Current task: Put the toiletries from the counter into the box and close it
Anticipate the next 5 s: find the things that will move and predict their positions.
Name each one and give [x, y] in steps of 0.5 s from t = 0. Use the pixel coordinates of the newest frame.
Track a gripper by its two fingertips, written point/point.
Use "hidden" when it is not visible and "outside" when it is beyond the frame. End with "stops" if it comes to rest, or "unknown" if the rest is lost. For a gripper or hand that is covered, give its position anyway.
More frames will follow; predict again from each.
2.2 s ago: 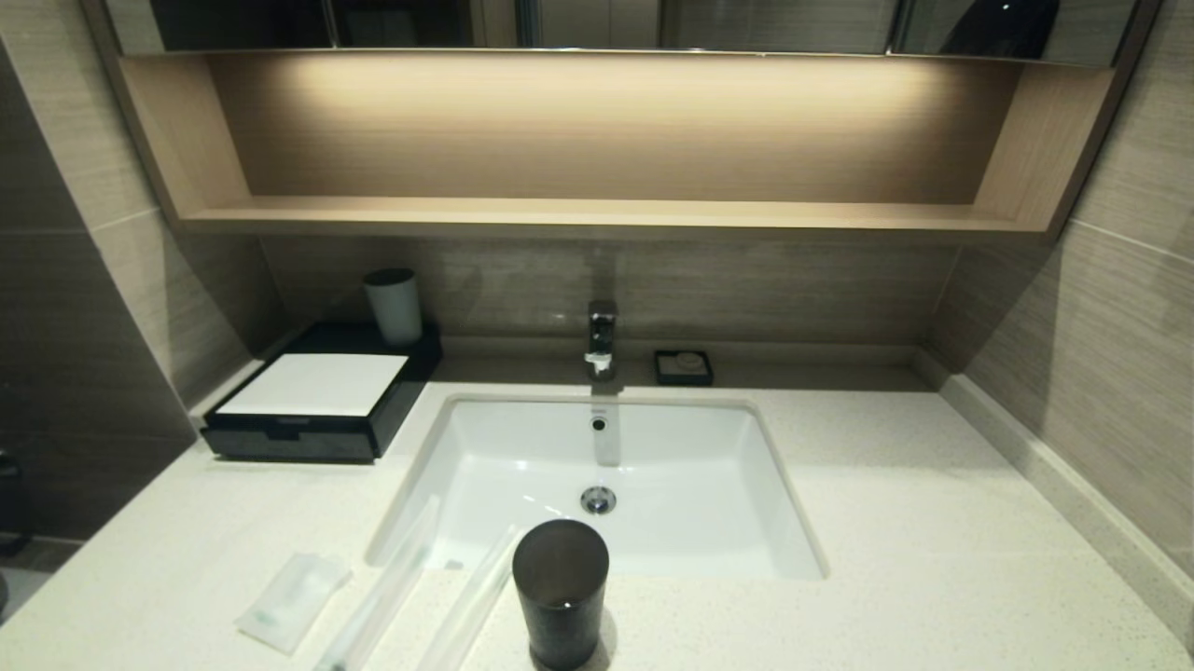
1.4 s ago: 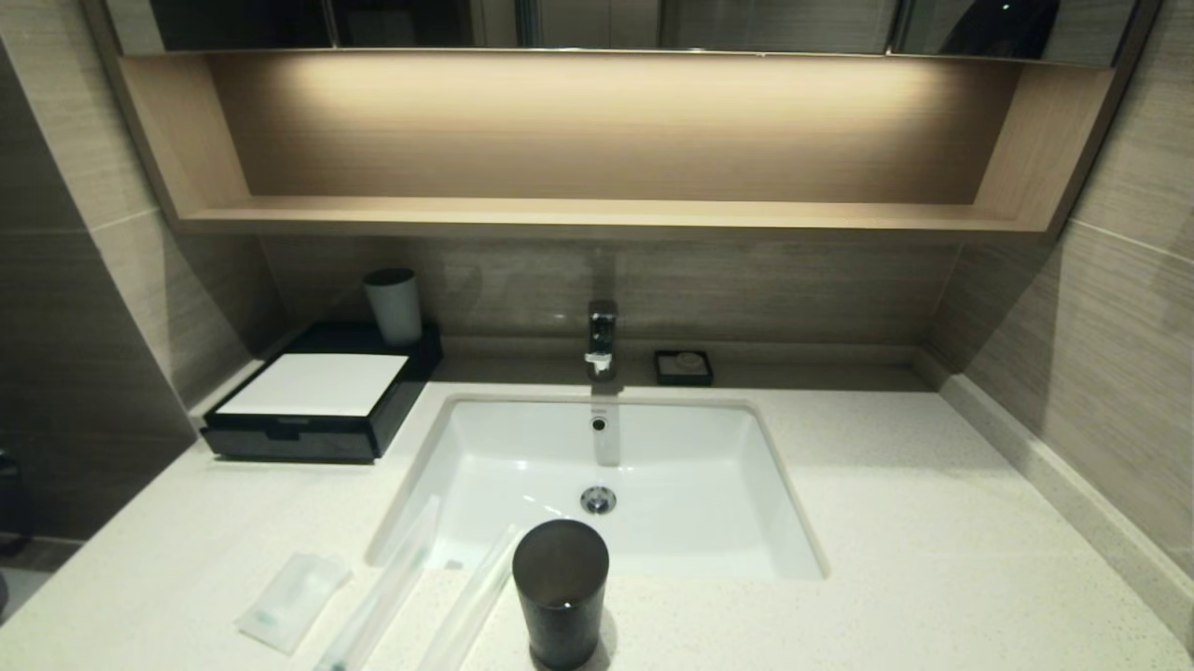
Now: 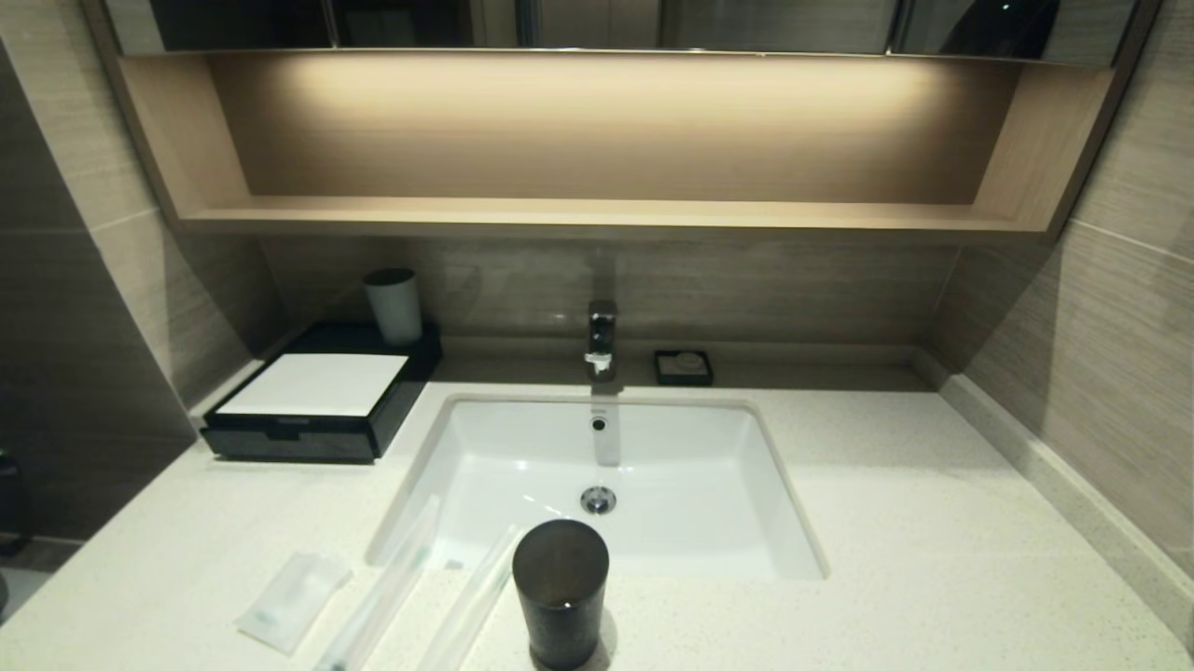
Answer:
robot's left gripper: outside outside outside outside outside outside outside [58, 396]/[63, 396] [116, 421]/[119, 421] [154, 411]/[157, 411] [199, 409]/[202, 409]

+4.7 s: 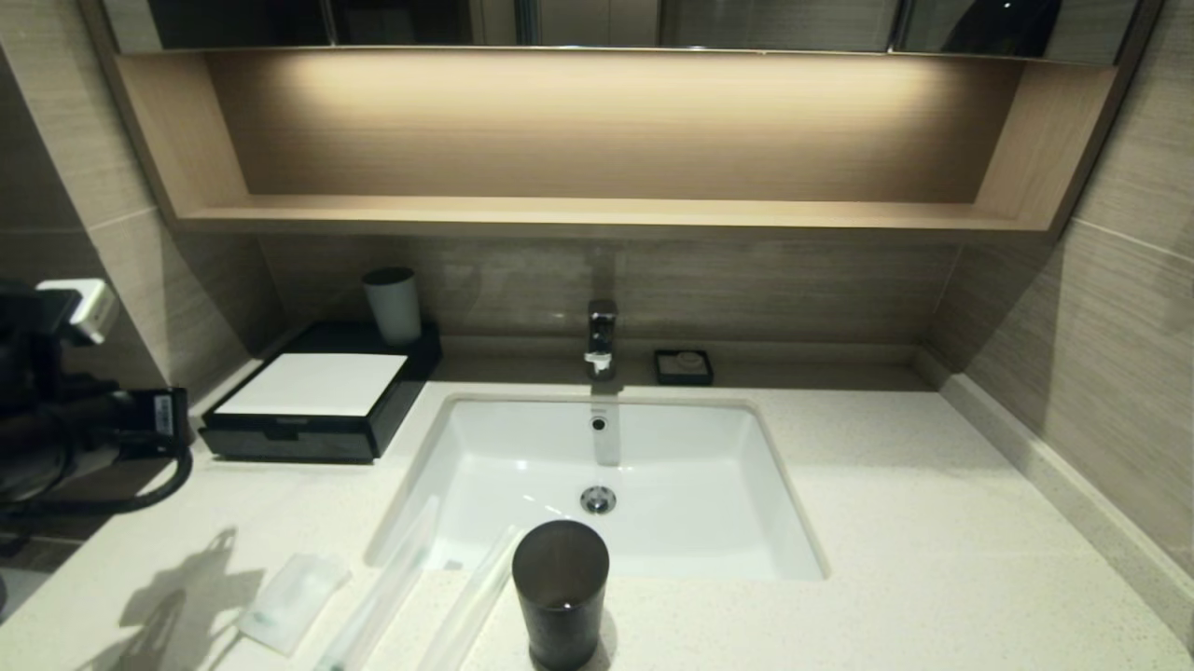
robot's left gripper: [168, 408]/[171, 408] [226, 406]/[229, 406] [253, 408]/[256, 408] [263, 422]/[265, 422] [264, 411]/[266, 411] [269, 423]/[271, 423] [271, 424]/[274, 424] [272, 436]/[274, 436] [271, 437]/[273, 438] [274, 438]/[276, 438] [278, 430]/[280, 430]

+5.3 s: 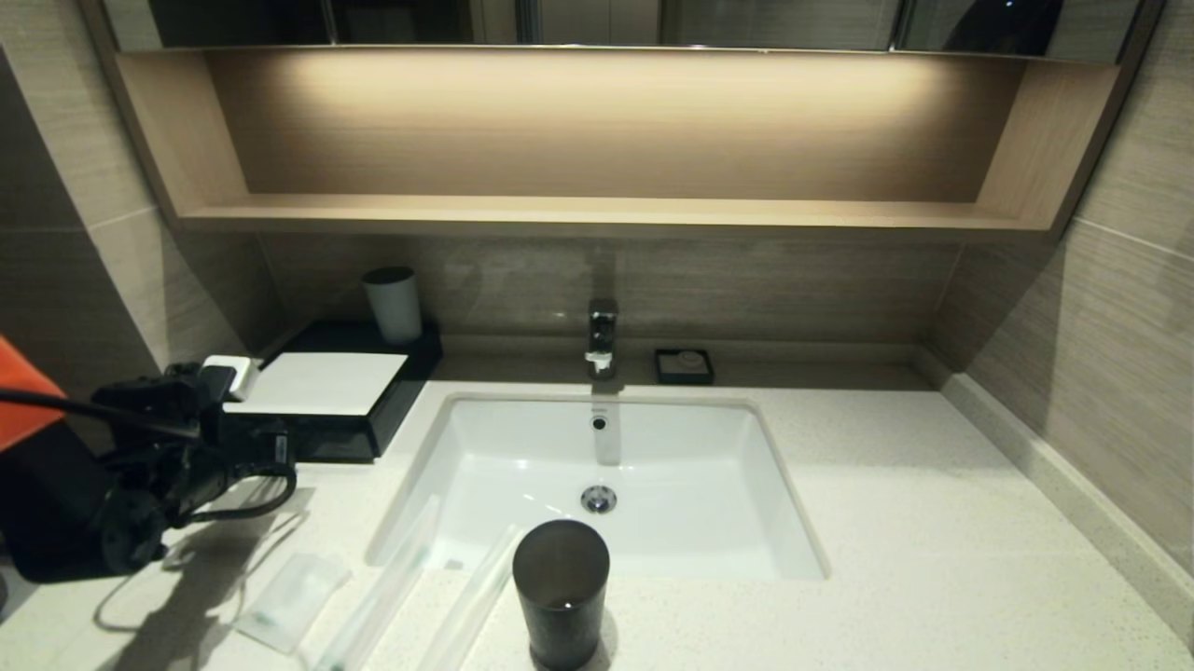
black box drawer: [312, 408] [312, 408] [312, 408] [312, 408] [312, 408] [311, 409] [306, 414] [301, 422] [297, 427] [292, 434] [287, 441]
robot's left gripper: [280, 429]/[282, 429] [282, 429]/[284, 429] [284, 430]/[286, 430] [285, 430]/[287, 431] [286, 434]/[288, 434] [286, 437]/[288, 437] [285, 447]/[287, 447] [282, 455]/[284, 455] [276, 461]/[279, 461] [272, 468]/[275, 468] [268, 470]/[270, 470]

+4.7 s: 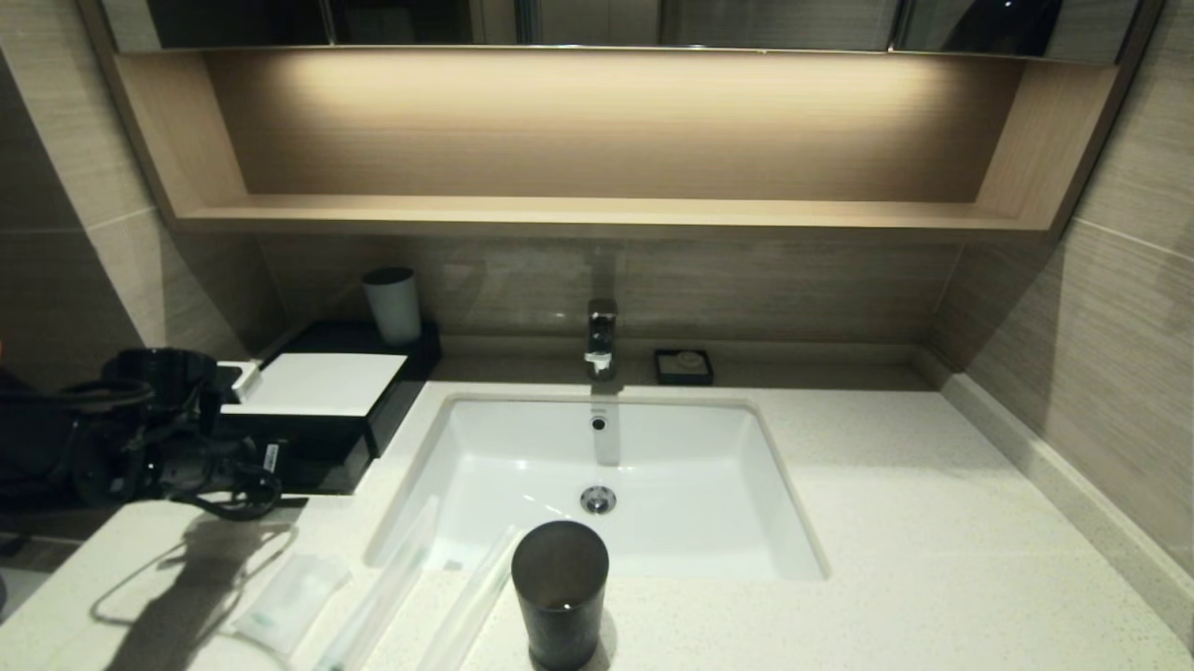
black box drawer: [289, 438] [286, 443] [281, 448] [277, 454] [272, 461] [267, 468] stops
robot's left gripper: [270, 469]/[273, 469] [266, 471]/[268, 472] [261, 477]/[263, 477] [257, 482]/[259, 482] [251, 491]/[254, 491] [246, 496]/[248, 496] [238, 506]/[241, 507] [232, 507]/[235, 507] [217, 477]/[219, 478] [209, 444]/[212, 444] [227, 475]/[229, 475]

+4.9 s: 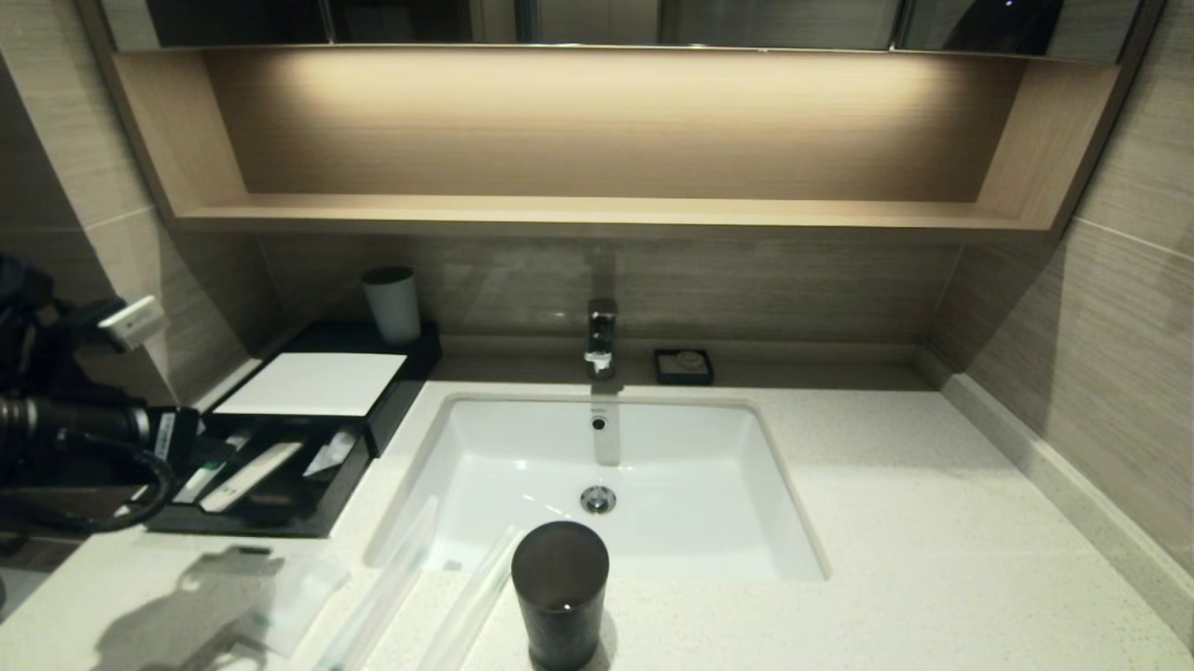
robot's left gripper: [227, 455]/[230, 455] [216, 528]/[219, 528] [240, 568]/[243, 569] [307, 608]/[309, 610] [297, 631]/[299, 633] [289, 644]/[298, 650] [277, 643]/outside [285, 653]/outside [289, 650]/outside stops

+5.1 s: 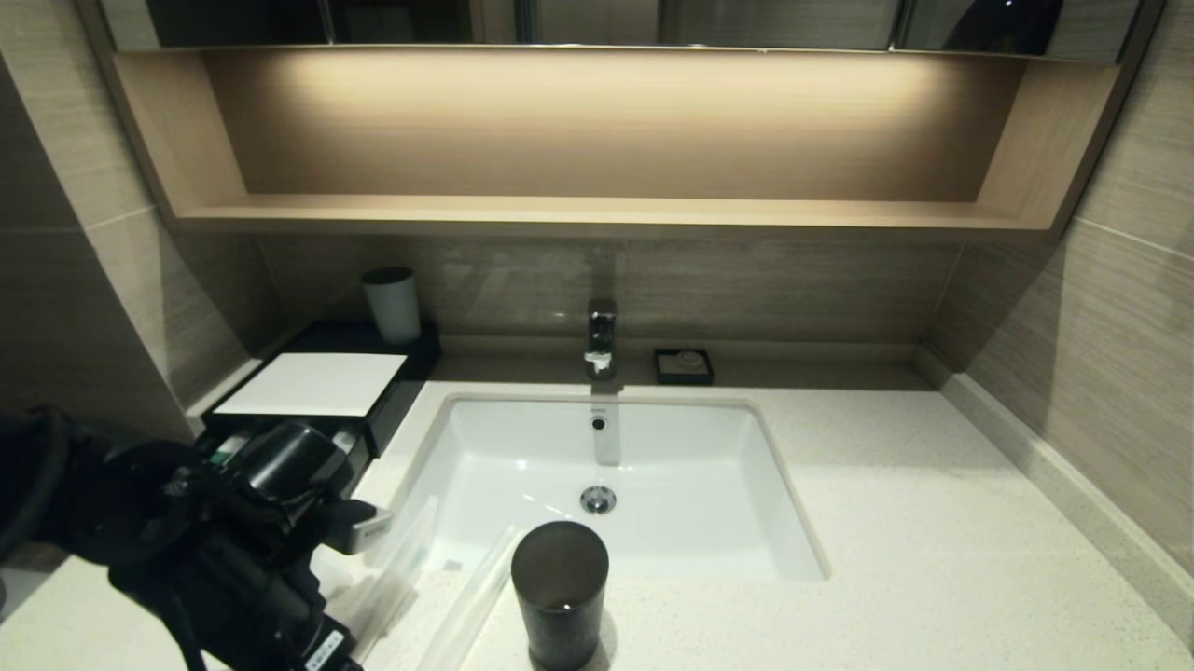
long white toiletry packet: [379, 595] [381, 595] [383, 595] [383, 594] [373, 576] [333, 521] [239, 423] [151, 385] [123, 424] [109, 439] [108, 475]
robot's left gripper: [292, 649]/outside [293, 649]/outside [304, 662]/outside outside [320, 658]/[322, 660] [296, 591]/[299, 592] [207, 504]/[210, 505] [111, 455]/[114, 456] [70, 484]/[73, 484] [44, 487]/[46, 488] [41, 519]/[43, 520]

